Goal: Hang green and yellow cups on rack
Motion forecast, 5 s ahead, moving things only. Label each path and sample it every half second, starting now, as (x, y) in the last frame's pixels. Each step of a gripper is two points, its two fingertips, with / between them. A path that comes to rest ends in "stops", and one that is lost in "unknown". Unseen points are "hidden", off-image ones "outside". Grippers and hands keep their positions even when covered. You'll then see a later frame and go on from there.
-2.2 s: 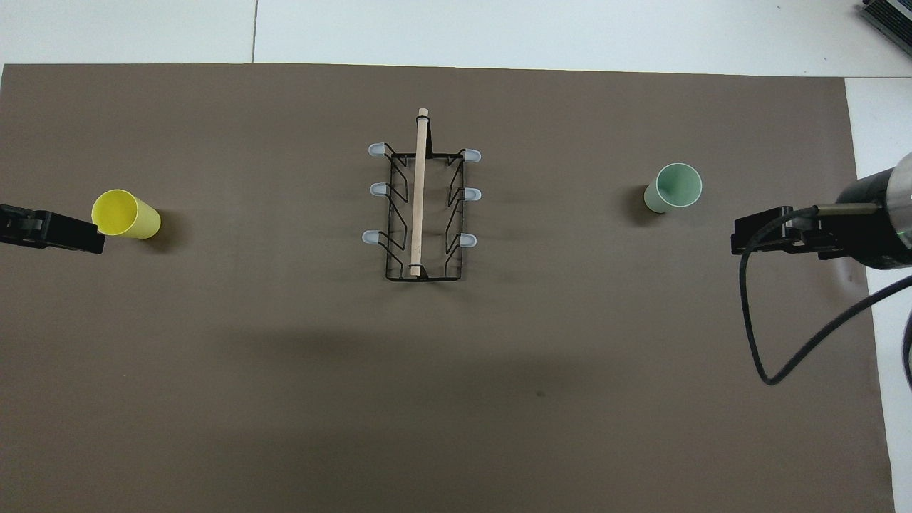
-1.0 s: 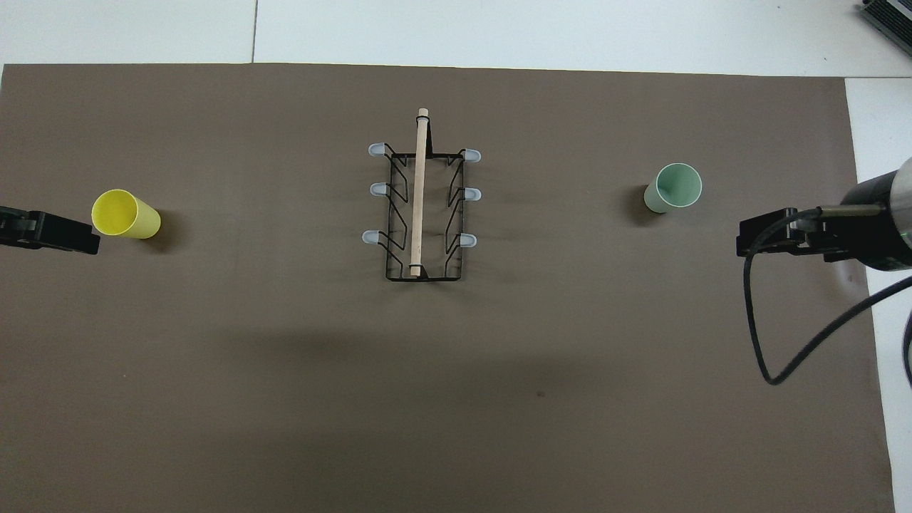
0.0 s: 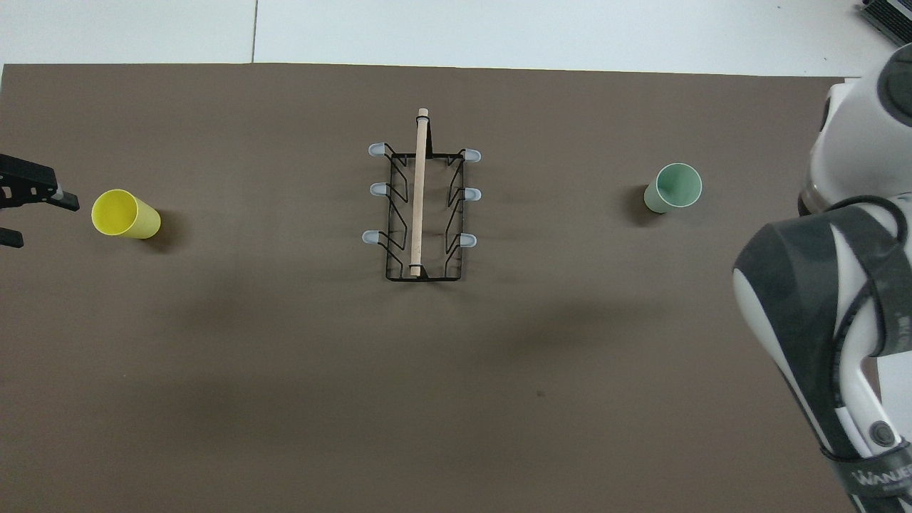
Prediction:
yellow cup: (125, 215) (125, 215) (125, 215) (125, 215) (125, 215) (125, 215) (125, 215) (128, 213) (135, 206) (139, 177) (148, 150)
robot's left gripper: (61, 200)/(7, 235) (48, 173)/(9, 223) (17, 167)/outside (36, 161)/(32, 214) (53, 174)/(59, 225) (79, 182)/(89, 231) (98, 198)/(115, 243) (112, 188)/(133, 232) (129, 183)/(151, 224) (134, 164)/(153, 193) (143, 130)/(157, 167)
robot's right gripper: (854, 213)/(783, 254) (844, 183)/(794, 242) (764, 169)/(745, 231) (738, 170)/(744, 230) (695, 183)/(712, 236) (674, 187)/(696, 236) (665, 185)/(686, 233) (655, 182)/(675, 229) (649, 182)/(669, 228) (651, 177)/(670, 222) (641, 179)/(661, 224)

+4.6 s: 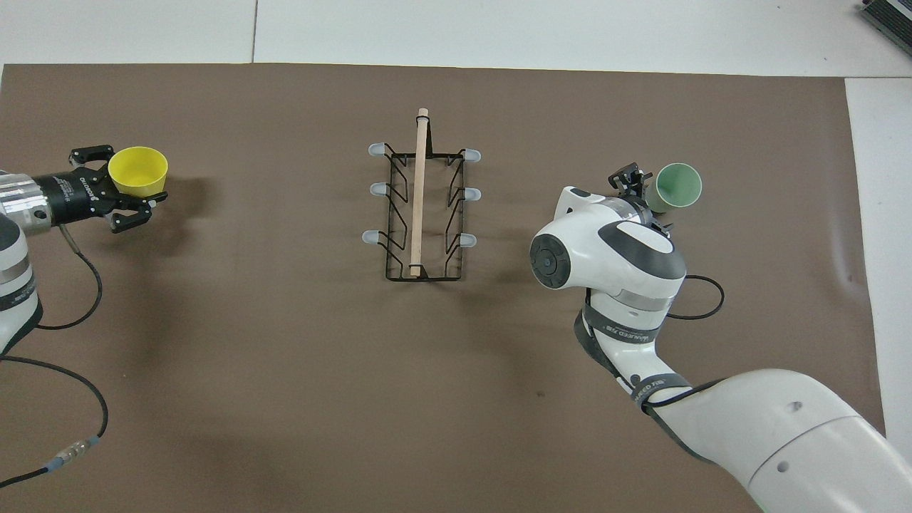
yellow cup: (140, 172) (150, 146) (158, 143) (244, 171) hidden (311, 211) (333, 220) (357, 232) (370, 239) hidden (375, 245)
green cup: (673, 188) (673, 188) (673, 188) (675, 191) (683, 195) (689, 198) (692, 199) (690, 200) (697, 199) (698, 200) hidden
robot's left gripper: (136, 159)/(156, 189) (146, 126)/(160, 165) (173, 119)/(173, 163) (243, 146)/(226, 185) (297, 179)/(273, 214) (328, 191)/(298, 221) (357, 204)/(328, 233) (376, 206)/(338, 241) (383, 198)/(338, 239) (339, 180)/(281, 210) (246, 173)/(180, 190)
robot's right gripper: (650, 177)/(669, 223) (641, 178)/(662, 222) (647, 175)/(669, 218) (654, 179)/(677, 221) (662, 183)/(685, 224) (668, 184)/(689, 221) (672, 187)/(688, 215) (672, 189)/(688, 218) (679, 185)/(689, 218) (680, 183)/(685, 221) (638, 187)/(633, 227)

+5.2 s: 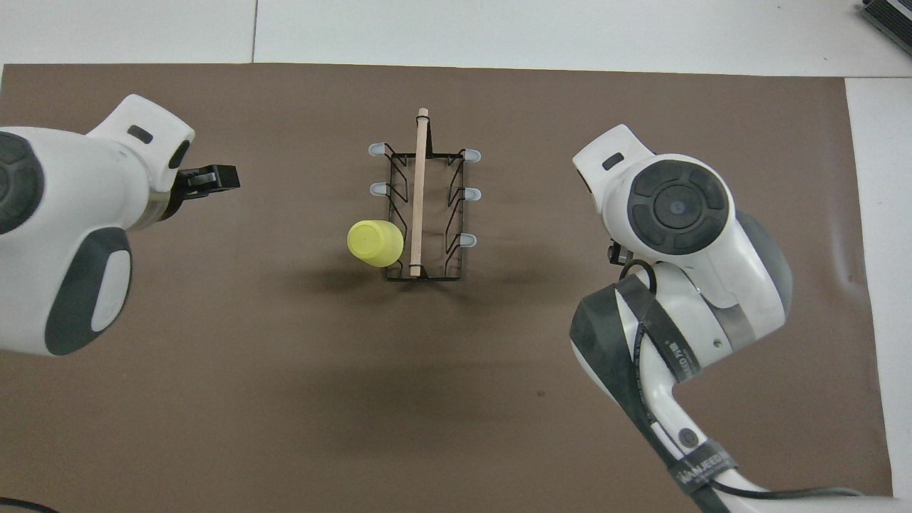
green cup: hidden (590, 190) (551, 160) (529, 158) (521, 164) (500, 188) (465, 210) (463, 219) (451, 234) (454, 241) (458, 243)
robot's left gripper: (215, 179)/(148, 192) (97, 207)/(26, 210) (46, 211)/outside (35, 218)/outside (59, 227)/outside (74, 231)/outside (64, 236)/outside (72, 234)/outside (79, 237)/outside stops
robot's right gripper: (632, 187)/(624, 228) (597, 171)/(579, 212) (555, 142)/(528, 180) (514, 124)/(483, 159) (523, 137)/(489, 171) (499, 158)/(467, 193) (464, 178)/(434, 211) (458, 194)/(430, 226) (444, 208)/(419, 240) (450, 217)/(426, 248) (458, 216)/(427, 257)

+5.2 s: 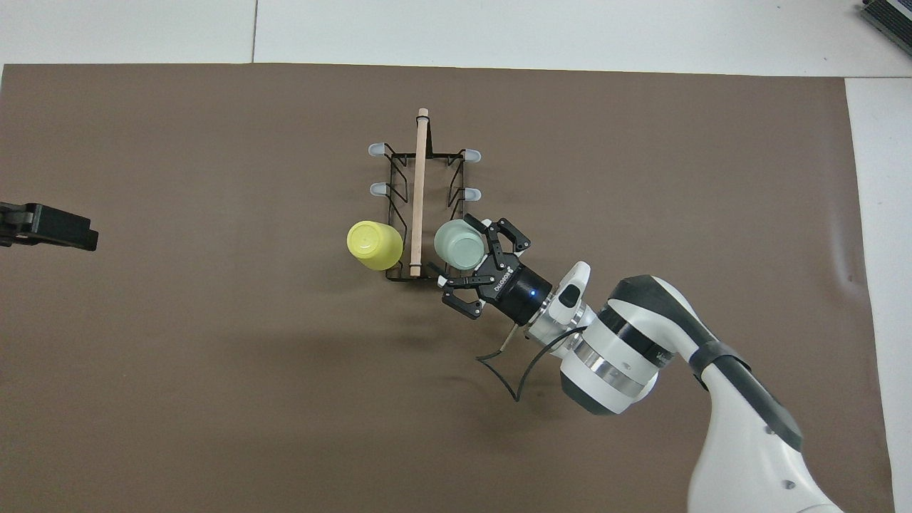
robot's right gripper: (462, 217)/(428, 261) (481, 211)/(442, 252) (491, 196)/(446, 240) (521, 161)/(480, 215) (547, 137)/(519, 199) (571, 154)/(557, 220) (590, 186)/(581, 249) (613, 204)/(597, 261) (661, 208)/(634, 259) (691, 216)/(651, 257) (713, 228)/(656, 247)

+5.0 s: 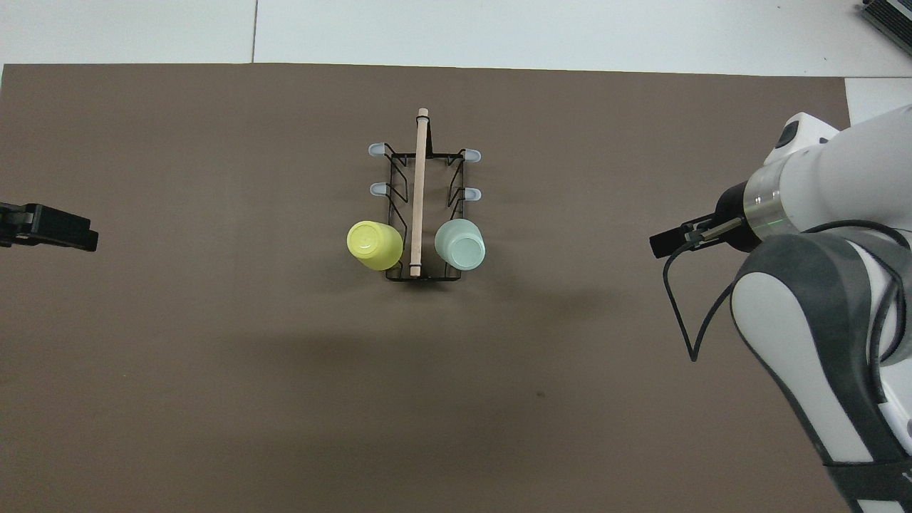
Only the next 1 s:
robot's right gripper: (713, 228)/(656, 247) (750, 221)/(690, 234) (779, 237)/(709, 240)

